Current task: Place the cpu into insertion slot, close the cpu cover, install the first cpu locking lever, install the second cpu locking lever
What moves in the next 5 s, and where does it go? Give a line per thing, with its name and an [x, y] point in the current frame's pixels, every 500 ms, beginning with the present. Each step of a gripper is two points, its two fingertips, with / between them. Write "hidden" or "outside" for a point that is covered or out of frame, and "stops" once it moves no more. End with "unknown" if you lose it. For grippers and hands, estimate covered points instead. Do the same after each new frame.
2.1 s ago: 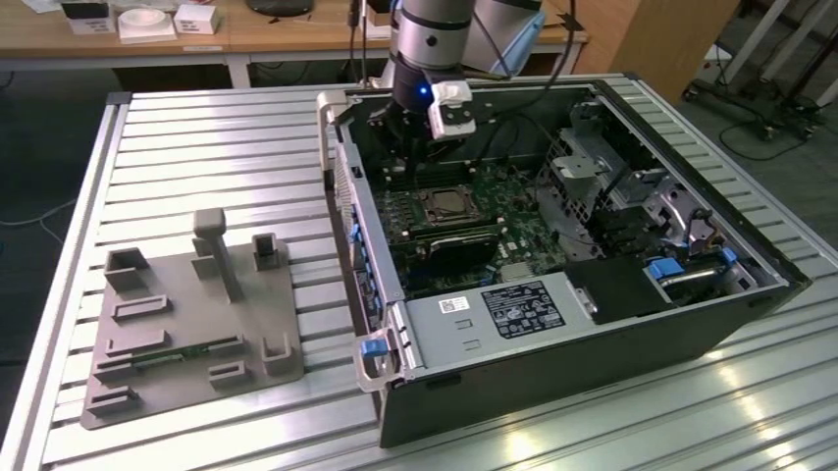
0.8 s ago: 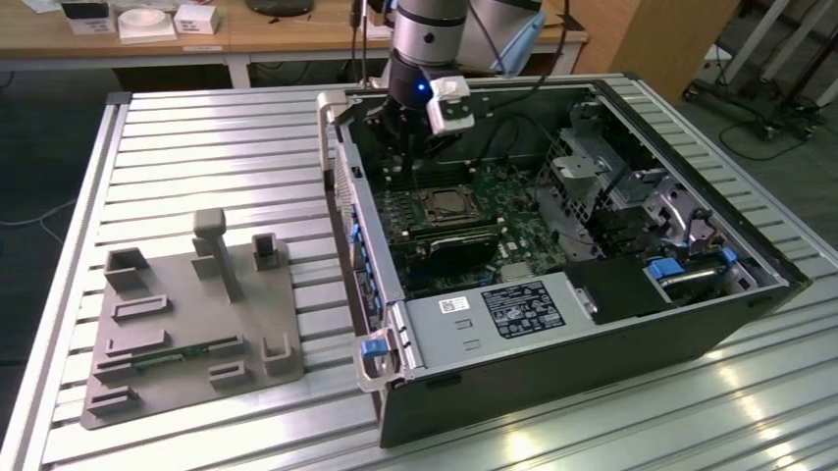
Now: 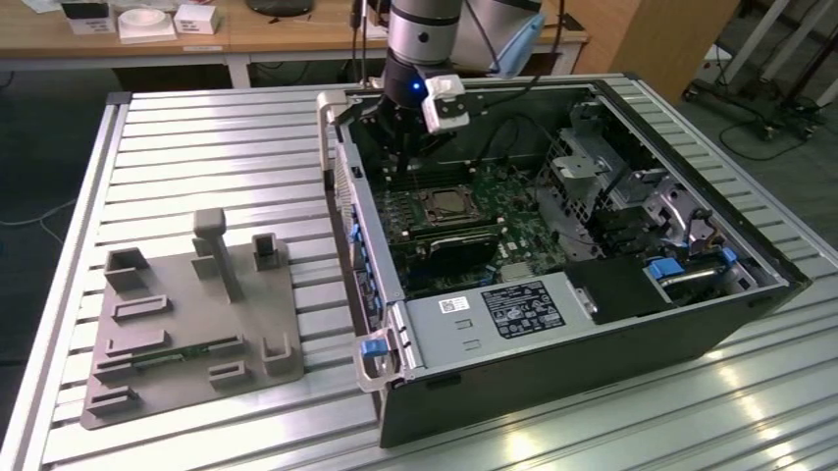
metal CPU locking lever: [414, 174] [414, 174] [414, 174] [414, 174] [414, 174] [414, 174] [414, 173] [417, 172] [420, 171] [433, 175] [440, 177]
gripper: [405, 178]/[404, 178] [403, 176]/[403, 176] [403, 175]/[403, 175] [403, 176]/[403, 176] [405, 176]/[404, 176] [406, 176]/[406, 176] [408, 175]/[408, 175] [411, 174]/[410, 174] [414, 173]/[414, 173] [418, 173]/[418, 173] [422, 173]/[422, 173]

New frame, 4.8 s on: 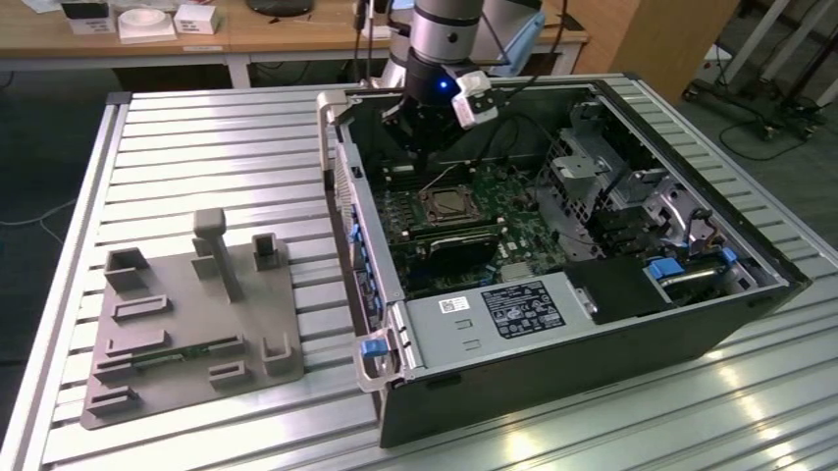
gripper: [420, 173]/[420, 173] [424, 173]/[423, 173] [428, 173]/[427, 173] [431, 174]/[431, 174] [433, 175]/[432, 175] [436, 175]/[436, 175] [439, 174]/[438, 174] stops

